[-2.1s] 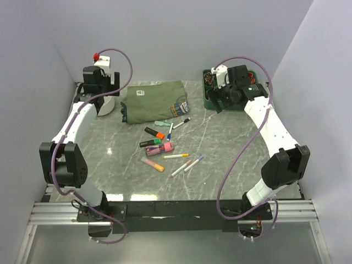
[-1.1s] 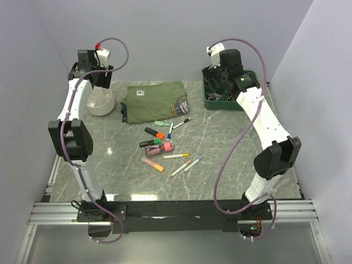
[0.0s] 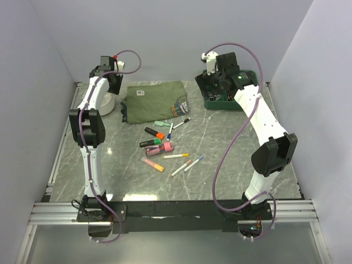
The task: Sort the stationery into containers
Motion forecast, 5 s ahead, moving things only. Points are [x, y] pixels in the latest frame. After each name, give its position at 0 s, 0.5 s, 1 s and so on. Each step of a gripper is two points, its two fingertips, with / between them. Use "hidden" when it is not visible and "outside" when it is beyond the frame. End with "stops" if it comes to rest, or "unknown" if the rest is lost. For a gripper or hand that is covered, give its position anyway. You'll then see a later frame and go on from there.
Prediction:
white round divided organizer: [100, 101] [100, 101] [99, 101] hidden hidden [198, 122] [204, 126] stops
robot's left gripper: [112, 92]/[117, 94] [112, 94]/[114, 95] [114, 98]/[114, 98] [146, 85]/[146, 85] [188, 117]/[188, 117] [204, 131]/[204, 131] [209, 136]/[209, 136] [208, 121]/[211, 132] [165, 139]/[164, 156] [163, 164]/[160, 176] [162, 164]/[159, 174]
robot's right gripper: [203, 95]/[220, 85] [203, 95]/[220, 85] [204, 96]/[220, 87] [216, 94]/[235, 86] [251, 104]/[272, 104] [259, 117]/[281, 118] [256, 119]/[277, 120] [253, 121]/[274, 122] [241, 125]/[258, 124] [237, 127]/[253, 125] [237, 127]/[253, 125]

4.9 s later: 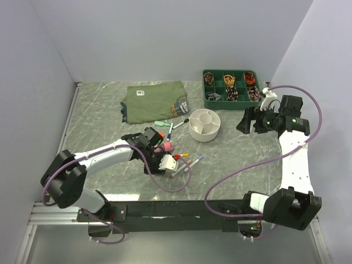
pastel orange highlighter: hidden hidden hidden hidden hidden [199, 100] [200, 107] [198, 113] [195, 117] stops
robot's left gripper: [162, 166]/[159, 175] [162, 162]/[159, 171] [161, 167]/[160, 170] [181, 122]/[180, 125] [200, 95]/[200, 97] [203, 93]/[204, 95] [204, 101]/[205, 102] [199, 102]/[201, 107] [162, 97]/[164, 106] [156, 130]/[153, 137] [157, 131]/[155, 138]
robot's right gripper: [237, 127]/[253, 125] [237, 127]/[253, 125] [237, 128]/[253, 126] [239, 122]/[255, 121] [239, 119]/[256, 117] [238, 121]/[255, 120] [239, 120]/[256, 120] [239, 119]/[255, 119] [236, 118]/[253, 117] [234, 120]/[250, 118] [234, 123]/[250, 121]

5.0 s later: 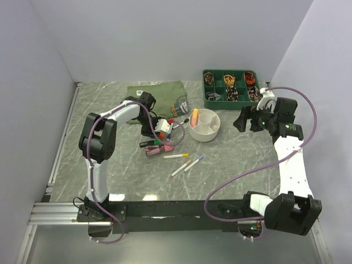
black highlighter with orange cap: [155, 133] [155, 133] [163, 121] [191, 98] [202, 109] [199, 113] [196, 116] [196, 121] stops
robot's left gripper: [157, 131]/[154, 138] [160, 132]/[158, 136] [163, 130]/[162, 134] [196, 92]/[196, 95] [204, 106]/[205, 109] [201, 110]/[201, 113] [198, 112]/[198, 115] [190, 111]/[190, 117] [165, 124]/[169, 133] [152, 133]/[156, 141] [152, 134]/[155, 142]
robot's right gripper: [234, 123]/[250, 121] [234, 125]/[250, 123] [234, 125]/[250, 123] [235, 122]/[251, 119] [235, 123]/[252, 120] [235, 124]/[252, 121] [234, 125]/[251, 123] [233, 125]/[249, 122] [231, 126]/[247, 123] [230, 129]/[246, 126] [230, 131]/[245, 128]

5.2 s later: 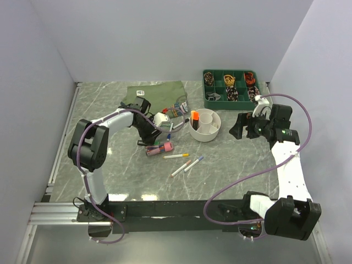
black highlighter with green cap: [149, 143] [148, 144] [155, 133] [178, 111] [199, 114] [199, 117] [198, 121] [195, 123] stops
robot's left gripper: [151, 135]/[154, 143] [151, 141]/[152, 147] [154, 137]/[155, 140] [186, 109]/[186, 114] [201, 110]/[201, 113] [202, 114]/[202, 117] [200, 118]/[200, 121] [196, 121]/[196, 125] [192, 110]/[192, 117] [179, 141]/[182, 149] [178, 149]/[180, 156]

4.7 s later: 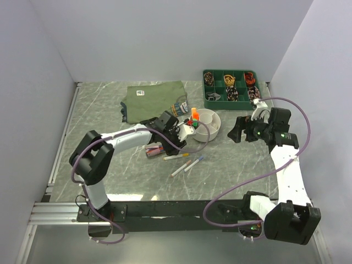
white marker with yellow cap: [176, 157] [176, 157] [181, 144] [189, 130] [206, 124] [211, 128] [208, 131] stops
robot's left gripper: [175, 147]/[178, 154] [179, 151]/[180, 157] [182, 156]/[182, 156] [192, 125]/[192, 125] [212, 121]/[212, 121] [216, 125]/[216, 125] [215, 123]/[215, 129] [201, 122]/[201, 133] [183, 157]/[186, 163] stops

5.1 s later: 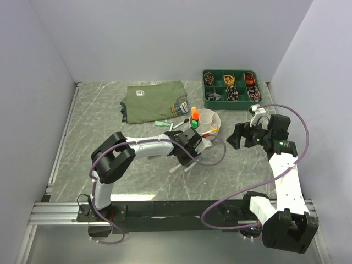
white marker with peach cap: [180, 166] [189, 150] [212, 123] [212, 128] [210, 131] hidden [209, 133] stops
white marker with lavender cap: [194, 163] [194, 163] [194, 163] [194, 163] [194, 163] [194, 163] [194, 163] [194, 163] [193, 161] [205, 126] [211, 130]
robot's left gripper: [185, 160]/[187, 163] [190, 147]/[190, 147] [224, 122]/[224, 122] [222, 125]/[222, 125] [221, 124]/[220, 130] [210, 136]/[212, 144] [195, 157]/[198, 165] [194, 158]/[198, 164] [197, 162]/[197, 162] [210, 124]/[210, 124] [217, 129]/[217, 129]

